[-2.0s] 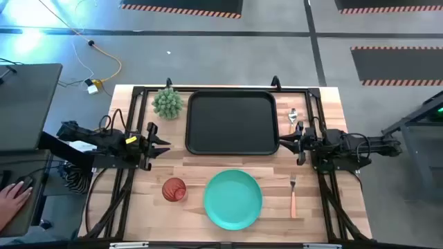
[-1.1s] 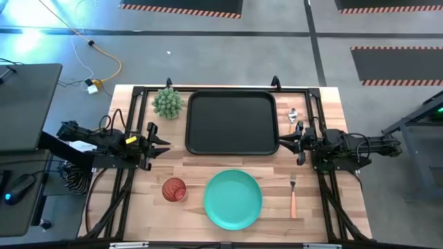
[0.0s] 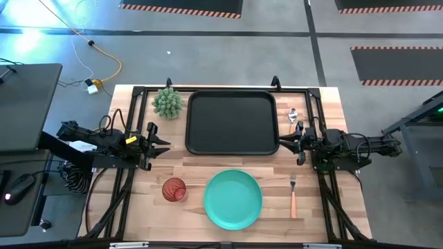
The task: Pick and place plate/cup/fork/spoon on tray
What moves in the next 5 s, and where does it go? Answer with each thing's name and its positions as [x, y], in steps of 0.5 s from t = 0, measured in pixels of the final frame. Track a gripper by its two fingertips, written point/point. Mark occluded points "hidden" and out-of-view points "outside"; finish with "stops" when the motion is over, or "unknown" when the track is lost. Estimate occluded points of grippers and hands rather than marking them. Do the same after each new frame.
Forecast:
robot's left gripper: [170, 145]/[170, 149] [170, 145]/[170, 149] [170, 145]/[170, 149] [170, 145]/[170, 149] [170, 145]/[170, 148] [170, 143]/[169, 146] [169, 138]/[168, 141] [165, 129]/[163, 133] [166, 126]/[166, 131] [171, 139]/[171, 145] [173, 160]/[173, 165]
robot's right gripper: [278, 141]/[278, 139] [278, 141]/[278, 139] [278, 141]/[278, 139] [278, 141]/[278, 139] [278, 141]/[278, 139] [278, 141]/[278, 139] [278, 141]/[278, 139] [278, 141]/[278, 138] [279, 137]/[279, 134] [282, 131]/[282, 129] [282, 130]/[282, 128]

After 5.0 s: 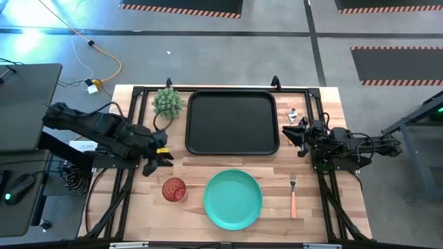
red translucent cup: [174, 190] [174, 190] [174, 190] [174, 190] [177, 193] [192, 177] [206, 142] [206, 113] [199, 91] [197, 89] [198, 93]
robot's left gripper: [173, 160]/[173, 165] [172, 173]/[172, 178] [174, 176]/[174, 182] [175, 179]/[176, 183] [176, 180]/[176, 180] [188, 166]/[189, 166] [198, 131]/[198, 131] [196, 98]/[196, 98] [188, 82]/[188, 82] [188, 80]/[188, 80] [191, 84]/[191, 84]

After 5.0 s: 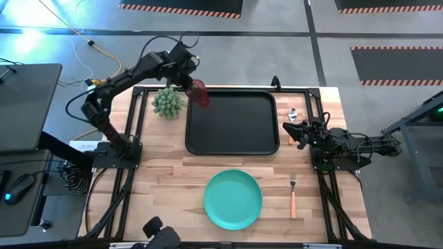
robot's left gripper: [191, 84]/[191, 84] [193, 86]/[194, 86] [195, 88]/[195, 88] [195, 88]/[195, 88] [195, 87]/[196, 89] [196, 86]/[199, 89] [194, 84]/[197, 87] [194, 84]/[197, 87] [194, 84]/[196, 87] [195, 77]/[198, 80] [191, 80]/[194, 83]

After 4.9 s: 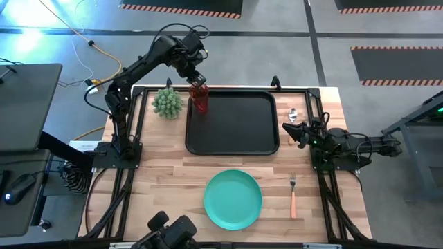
robot's left gripper: [191, 78]/[195, 81] [190, 80]/[192, 83] [183, 77]/[186, 80] [178, 84]/[181, 87] [181, 85]/[184, 89] stops
robot's right gripper: [283, 125]/[283, 124] [291, 117]/[291, 115] [303, 108]/[304, 106] [300, 115]/[306, 114] [302, 126]/[308, 127] [296, 124]/[303, 125] [290, 125]/[297, 125] [288, 132]/[294, 131] stops

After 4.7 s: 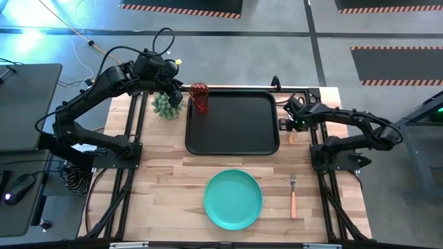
spoon with orange handle: [291, 126] [291, 126] [291, 126] [288, 117] [284, 110] [281, 103] [274, 109] [271, 117] [267, 124] stops
robot's right gripper: [288, 129]/[294, 129] [290, 131]/[292, 131] [291, 129]/[291, 129] [285, 122]/[285, 122] [276, 111]/[277, 111] [281, 101]/[282, 101] [273, 115]/[273, 115] [269, 124]/[269, 124] [267, 127]/[267, 127] stops

